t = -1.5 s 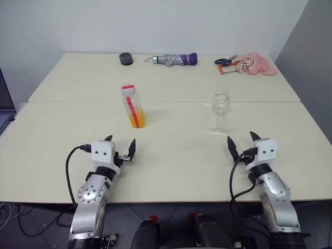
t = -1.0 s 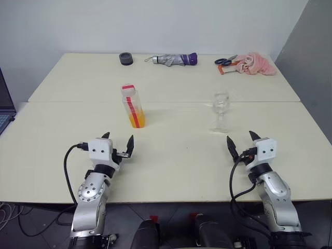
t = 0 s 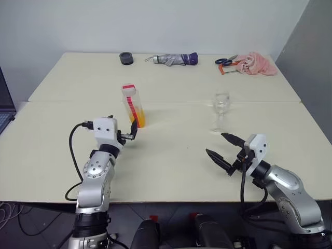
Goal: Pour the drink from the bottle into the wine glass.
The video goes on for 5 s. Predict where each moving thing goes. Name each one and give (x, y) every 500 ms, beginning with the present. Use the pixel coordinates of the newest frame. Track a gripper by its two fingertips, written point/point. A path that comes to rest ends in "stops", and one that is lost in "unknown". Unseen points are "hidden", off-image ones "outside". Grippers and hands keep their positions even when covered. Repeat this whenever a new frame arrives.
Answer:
clear bottle of orange drink: (134, 108) (136, 107) (137, 106) (137, 106) (137, 106) (137, 106) (140, 106) (148, 115) (164, 123) (181, 132) (188, 136)
bottle cap with red stripe: (128, 89) (130, 88) (132, 87) (132, 87) (132, 87) (132, 87) (136, 87) (145, 95) (163, 106) (182, 116) (189, 121)
left gripper: (113, 115)/(136, 119) (119, 108)/(142, 111) (126, 102)/(149, 103) (128, 96)/(151, 96) (127, 94)/(150, 95) (126, 93)/(148, 94) (132, 92)/(146, 92) (144, 98)/(159, 102) (167, 109)/(177, 117) (190, 120)/(195, 132) (200, 125)/(202, 139)
right gripper: (205, 149)/(220, 133) (199, 148)/(214, 130) (193, 147)/(207, 128) (188, 142)/(201, 122) (188, 142)/(201, 123) (188, 143)/(201, 123) (188, 143)/(201, 123) (193, 141)/(208, 122) (186, 135)/(201, 115) (179, 128)/(193, 108) (176, 124)/(188, 105)

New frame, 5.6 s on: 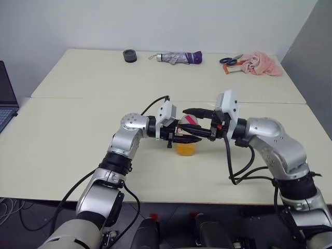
clear bottle of orange drink: (187, 137) (187, 137) (187, 134) (187, 134) (186, 134) (186, 133) (186, 133) (185, 132) (185, 132) stops
bottle cap with red stripe: (189, 121) (190, 120) (190, 118) (190, 118) (189, 118) (189, 117) (189, 117) (189, 117) (189, 117) (187, 115) (187, 114)
left gripper: (200, 127)/(202, 140) (200, 126)/(202, 139) (200, 123)/(201, 136) (200, 123)/(201, 136) (199, 123)/(200, 136) (199, 123)/(199, 136) stops
right gripper: (178, 126)/(183, 112) (179, 125)/(187, 109) (178, 120)/(195, 103) (178, 118)/(191, 106) (179, 121)/(192, 108) (181, 123)/(200, 106) (180, 121)/(199, 107) (179, 119)/(194, 108) (177, 118)/(188, 109) (184, 122)/(193, 105) (188, 122)/(200, 101)

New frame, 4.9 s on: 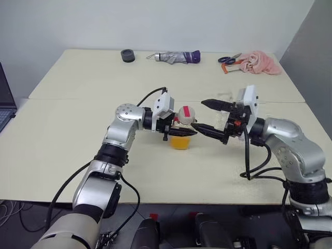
right gripper: (190, 124)/(201, 102) (180, 116)/(197, 94) (183, 118)/(199, 95) (186, 122)/(201, 99) (173, 123)/(187, 98) (178, 119)/(194, 96) (179, 120)/(196, 99) (182, 122)/(198, 101) (179, 131)/(193, 108) (183, 133)/(196, 109) (183, 120)/(196, 98)

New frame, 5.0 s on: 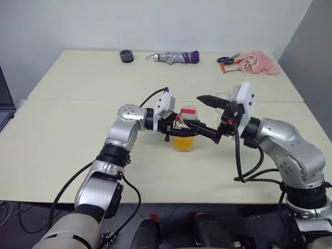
clear bottle of orange drink: (186, 131) (186, 131) (186, 131) (185, 131) (185, 131) (182, 128) (161, 114) (115, 98) (111, 102) stops
bottle cap with red stripe: (188, 113) (188, 113) (188, 114) (193, 111) (220, 115) (243, 152) hidden hidden hidden hidden hidden
left gripper: (199, 121)/(200, 133) (200, 121)/(200, 134) (200, 121)/(200, 134) (199, 121)/(200, 133) (199, 122)/(201, 134) (194, 119)/(197, 131) (168, 102)/(175, 110) (109, 84)/(125, 86) (104, 88)/(120, 89) (100, 93)/(122, 97) (100, 102)/(122, 105)
right gripper: (183, 120)/(196, 98) (177, 122)/(189, 100) (179, 117)/(185, 105) (184, 115)/(190, 102) (211, 117)/(219, 108) (231, 152)/(243, 142) (214, 142)/(228, 125) (157, 133)/(168, 113) (147, 127)/(159, 106) (148, 128)/(160, 108) (152, 133)/(165, 113)

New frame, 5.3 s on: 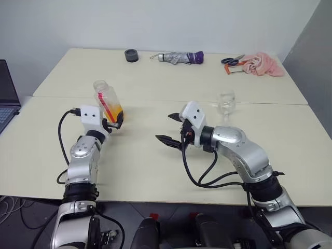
clear wine glass: (226, 111) (225, 111) (224, 111) (224, 112) (223, 112) (215, 112) (207, 99) (205, 92) (205, 94) (198, 92) (190, 90)
left gripper: (100, 107)/(122, 110) (124, 119)/(142, 129) (155, 130)/(166, 149) (171, 136)/(177, 161) (173, 136)/(177, 162) (173, 136)/(178, 161) (160, 124)/(169, 145) (145, 119)/(157, 136) (137, 128)/(149, 146) (132, 124)/(145, 141) (127, 119)/(142, 135)
right gripper: (155, 136)/(168, 116) (182, 125)/(190, 111) (212, 110)/(215, 104) (217, 112)/(219, 108) (214, 116)/(216, 113) (215, 117)/(217, 114) (206, 109)/(209, 106) (201, 105)/(205, 103) (201, 110)/(205, 108) (192, 107)/(198, 106) (184, 105)/(190, 104)

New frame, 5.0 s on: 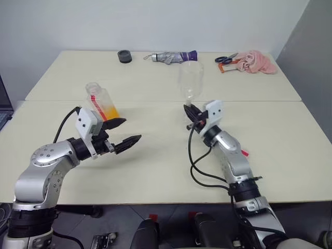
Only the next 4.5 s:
clear wine glass: (190, 90) (169, 104) (167, 111) (168, 112) (169, 112) stops
left gripper: (127, 119)/(142, 135) (121, 119)/(138, 134) (121, 119)/(137, 134) (122, 119)/(138, 135) (125, 117)/(140, 134) (116, 125)/(134, 136) (107, 132)/(128, 138) (99, 130)/(122, 133) (96, 118)/(119, 122) (95, 109)/(117, 113)
right gripper: (184, 105)/(190, 104) (167, 116)/(172, 115) (164, 122)/(170, 121) (163, 127)/(173, 121) (164, 132)/(179, 121) (172, 144)/(185, 129) (180, 155)/(191, 136) (183, 164)/(192, 142) (180, 165)/(189, 142) (176, 162)/(185, 138)

